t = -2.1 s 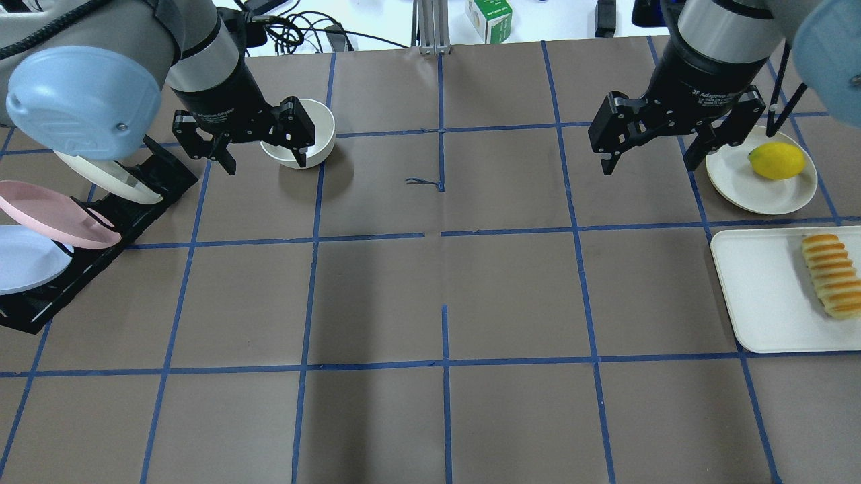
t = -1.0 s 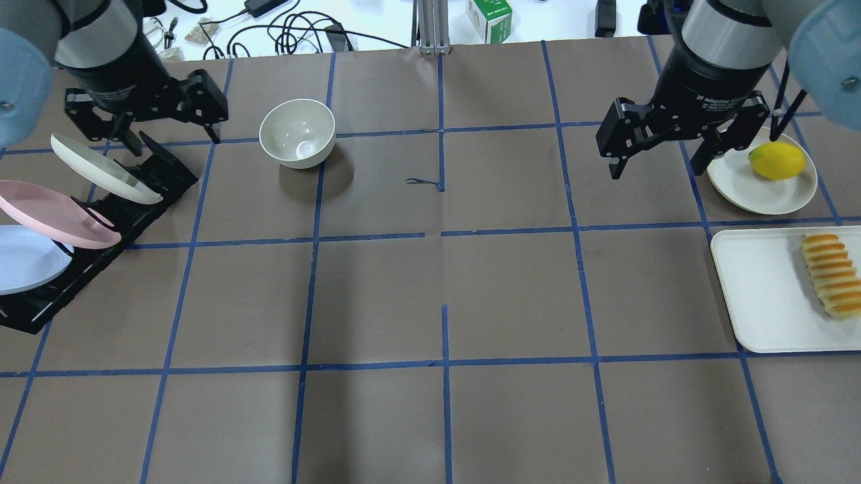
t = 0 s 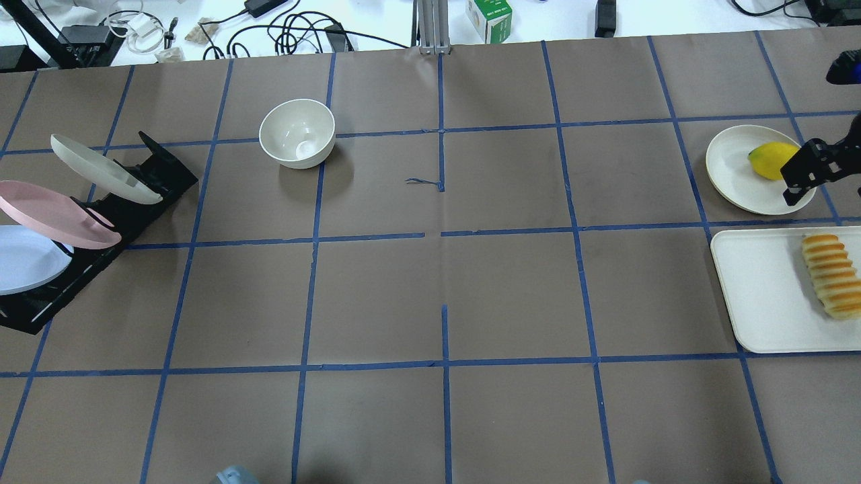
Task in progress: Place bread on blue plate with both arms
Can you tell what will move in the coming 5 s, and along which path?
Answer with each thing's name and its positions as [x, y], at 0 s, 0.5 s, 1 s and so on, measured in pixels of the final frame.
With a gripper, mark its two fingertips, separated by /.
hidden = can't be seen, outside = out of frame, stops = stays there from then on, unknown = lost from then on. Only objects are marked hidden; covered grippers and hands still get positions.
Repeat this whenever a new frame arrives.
blue plate: [12, 259] [12, 259] [12, 259] [12, 259] [11, 259] [10, 259] [1, 257] [0, 257] hidden [91, 242] [219, 205]
ridged golden bread: [833, 274] [833, 274] [833, 274] [833, 274] [834, 274] [836, 274] [846, 263] [838, 225] [809, 195] [755, 184] [726, 182]
robot's left gripper: outside outside outside outside outside outside outside outside outside outside [165, 212]/[165, 212]
robot's right gripper: [789, 200]/[858, 198] [827, 217]/outside [836, 234]/outside [819, 258]/outside [813, 277]/outside [814, 276]/[860, 279] [838, 268]/[855, 269] [832, 225]/[842, 226] [811, 196]/[819, 197] [747, 185]/[756, 186] [722, 187]/[730, 188]

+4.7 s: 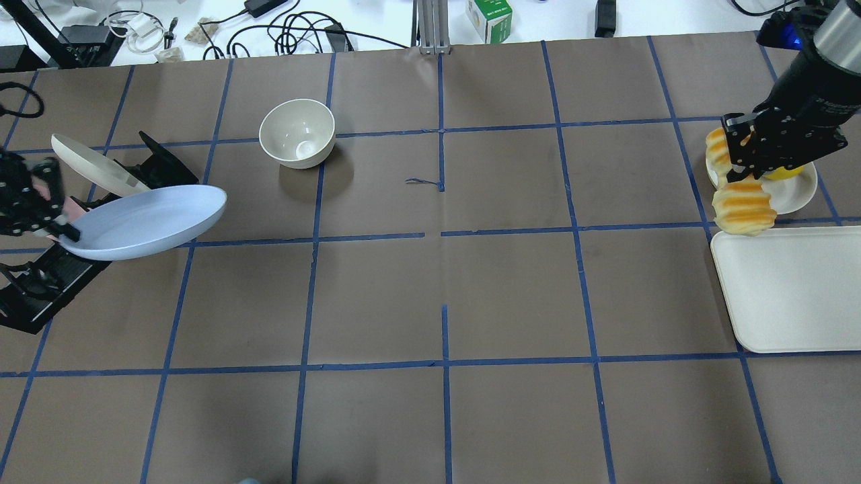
blue plate: [141, 223] [276, 191] [404, 163] [425, 191] [444, 215] stops
ridged golden bread: [737, 183] [719, 181] [700, 180] [688, 182] [668, 185] [583, 191] [499, 201] [446, 220] [435, 222] stops
robot's left gripper: [65, 243]/[65, 243] [232, 198]/[232, 198] [360, 194]/[360, 194] [394, 229]/[394, 229] [392, 247]/[403, 235] [349, 216]/[387, 183] [273, 163]/[324, 134] [204, 145]/[265, 116] [170, 140]/[238, 118] [150, 150]/[223, 132] [163, 153]/[234, 138]
robot's right gripper: [732, 184]/[740, 185] [718, 188]/[726, 189] [693, 182]/[700, 183] [679, 183]/[686, 183] [670, 185]/[677, 186] [605, 181]/[613, 181] [492, 192]/[499, 193] [440, 213]/[446, 214] [433, 220]/[439, 220] [420, 220]/[450, 223] [430, 186]/[479, 191]

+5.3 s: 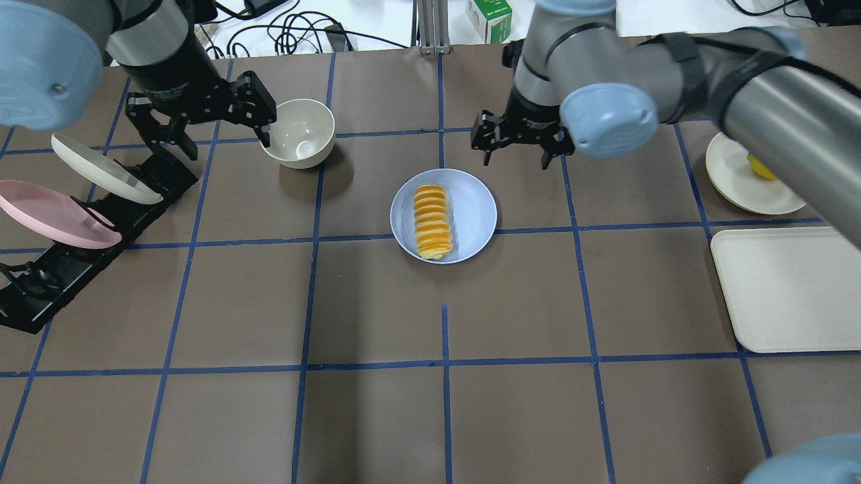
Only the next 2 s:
robot's left gripper: [196, 154]/[262, 142] [225, 149]/[291, 140] stops
robot's right gripper: [485, 163]/[538, 167] [575, 158]/[640, 161] [596, 160]/[668, 163] [602, 162]/[674, 165] [604, 173]/[678, 177]

